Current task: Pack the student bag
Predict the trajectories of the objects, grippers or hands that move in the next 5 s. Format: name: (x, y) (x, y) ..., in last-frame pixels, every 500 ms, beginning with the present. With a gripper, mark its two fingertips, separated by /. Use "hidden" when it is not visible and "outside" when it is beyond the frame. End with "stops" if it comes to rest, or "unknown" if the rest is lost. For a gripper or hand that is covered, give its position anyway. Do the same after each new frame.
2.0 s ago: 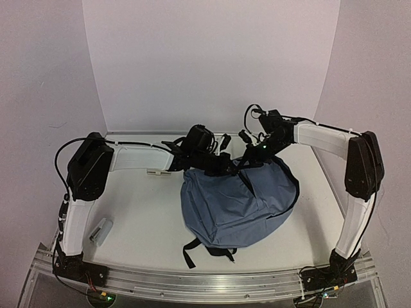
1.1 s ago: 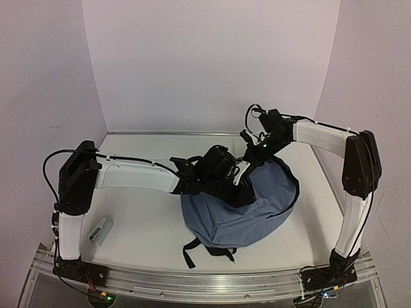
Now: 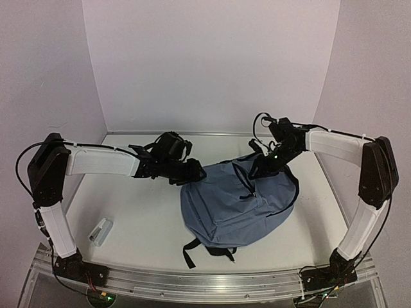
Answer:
pale blue and white stapler: (101, 232) (101, 232) (101, 232) (104, 233) (107, 236) (109, 237) (111, 238) (117, 228) (139, 202) (139, 202) (143, 203)
robot's left gripper: (194, 178)/(205, 176) (125, 197)/(152, 191) (90, 220)/(117, 214) (98, 226)/(122, 218) (113, 224)/(131, 216) (112, 224)/(135, 212) (108, 234)/(131, 221) (115, 226)/(137, 215) (136, 183)/(160, 174) (127, 193)/(151, 195) (136, 204)/(155, 206)
robot's right gripper: (250, 177)/(256, 176) (250, 164)/(262, 162) (251, 167)/(263, 165) stops

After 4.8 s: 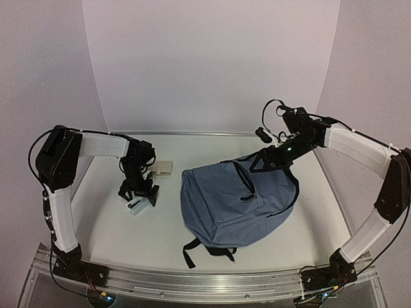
pale blue and white stapler: (141, 203) (147, 201) (158, 151) (184, 137) (207, 133) (212, 131) (213, 131) (216, 130) (221, 132) (236, 153) (254, 171)
robot's left gripper: (132, 202)/(154, 205) (144, 202)/(152, 202) (152, 153)/(161, 150) (189, 132)/(197, 126) (205, 134)/(212, 128) (212, 130)/(219, 124) (213, 131)/(220, 124) (214, 133)/(221, 125) (208, 138)/(225, 122) (199, 154)/(221, 140) (202, 166)/(225, 159)
robot's right gripper: (251, 170)/(263, 168) (251, 169)/(263, 167) (240, 150)/(253, 151) (206, 141)/(220, 142) (205, 143)/(217, 142) (208, 141)/(214, 141) (209, 140)/(218, 139) (211, 138)/(219, 137) (216, 136)/(221, 136) (235, 163)/(240, 162) (255, 183)/(261, 181)

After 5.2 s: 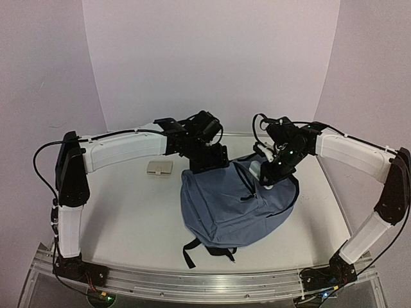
blue backpack: (236, 201) (236, 201) (236, 201) (224, 199) (202, 203) stops
pale blue and white stapler: (261, 175) (265, 171) (266, 177) (249, 187) (226, 194) (231, 192) (234, 189) (236, 186) (235, 184) (234, 178) (235, 175)
robot's left gripper: (209, 169)/(228, 165) (226, 174)/(241, 172) (223, 177)/(241, 177) (191, 183)/(214, 182) (182, 176)/(204, 173) (187, 182)/(206, 179) (184, 181)/(201, 179) (191, 181)/(211, 180) (191, 183)/(201, 183) (188, 186)/(194, 185) (194, 183)/(208, 183)
robot's right gripper: (261, 183)/(266, 181) (266, 180)/(271, 178) (268, 180)/(273, 178) (254, 196)/(258, 196) (225, 202)/(229, 202) (232, 199)/(236, 199) (234, 196)/(238, 195) (236, 195)/(240, 194) (237, 194)/(241, 193) (234, 186)/(238, 185) (237, 182)/(241, 181)

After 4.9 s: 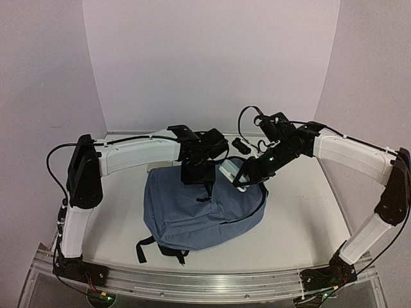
pale blue and white stapler: (234, 175) (236, 174) (238, 173) (223, 177) (213, 187) (206, 185) (203, 185) (202, 186) hidden hidden hidden
robot's left gripper: (194, 183)/(208, 182) (195, 185)/(201, 184) (198, 184)/(199, 184) (194, 178)/(194, 178) (194, 177)/(194, 177) (197, 174)/(197, 174) (197, 173)/(197, 173) (197, 173)/(197, 173) (198, 173)/(198, 173) (195, 174)/(195, 174) (190, 180)/(203, 177)
robot's right gripper: (235, 184)/(239, 183) (238, 182)/(242, 181) (238, 182)/(242, 181) (225, 185)/(229, 184) (213, 196)/(217, 196) (205, 193)/(209, 193) (209, 190)/(218, 190) (216, 183)/(221, 183) (206, 196)/(208, 196) (200, 194)/(204, 194) (221, 173)/(229, 175)

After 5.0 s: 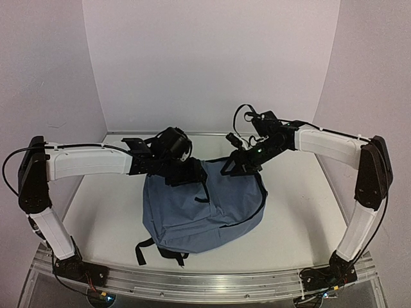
blue backpack: (202, 205) (202, 205) (212, 210) (229, 217) (229, 217) (224, 217) (223, 217) (217, 215) (213, 212) stops
beige wallet: hidden (160, 167) (160, 167) (160, 167) (160, 167) (160, 167) (163, 165) (159, 154) (167, 134) (192, 120) (209, 120)
robot's left gripper: (189, 180)/(204, 177) (152, 150)/(173, 142) (184, 180)/(198, 178) (159, 171)/(178, 165) (135, 170)/(151, 160) (145, 173)/(156, 164) (154, 165)/(154, 165) (149, 155)/(149, 155) (150, 126)/(150, 125) (180, 115)/(180, 115) (192, 113)/(193, 113)
robot's right gripper: (222, 173)/(230, 175) (237, 183)/(247, 184) (255, 184)/(266, 184) (257, 186)/(266, 186) (258, 199)/(265, 199) (252, 206)/(259, 205) (248, 208)/(255, 207) (241, 205)/(248, 205) (232, 178)/(242, 180) (227, 139)/(236, 145) (225, 133)/(231, 140)

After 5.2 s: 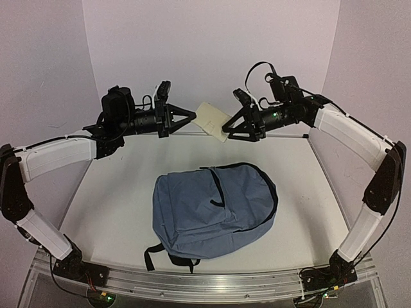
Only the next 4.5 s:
beige wallet: (212, 122) (221, 126) (237, 133) (236, 135) (232, 138) (226, 138) (214, 134) (211, 137) (219, 154) (222, 151)
robot's left gripper: (195, 115)/(195, 115) (193, 127)/(196, 121) (181, 146)/(191, 130) (201, 147)/(205, 124) (217, 147)/(219, 125) (219, 134)/(219, 133) (204, 130)/(204, 130) (199, 123)/(199, 123) (208, 135)/(208, 135) (212, 133)/(211, 132)
robot's right gripper: (224, 130)/(228, 136) (228, 128)/(228, 129) (252, 139)/(252, 138) (260, 139)/(260, 138) (249, 142)/(249, 141) (245, 147)/(247, 136) (244, 165)/(255, 139) (240, 140)/(248, 139) (234, 146)/(237, 151) (233, 153)/(233, 153)

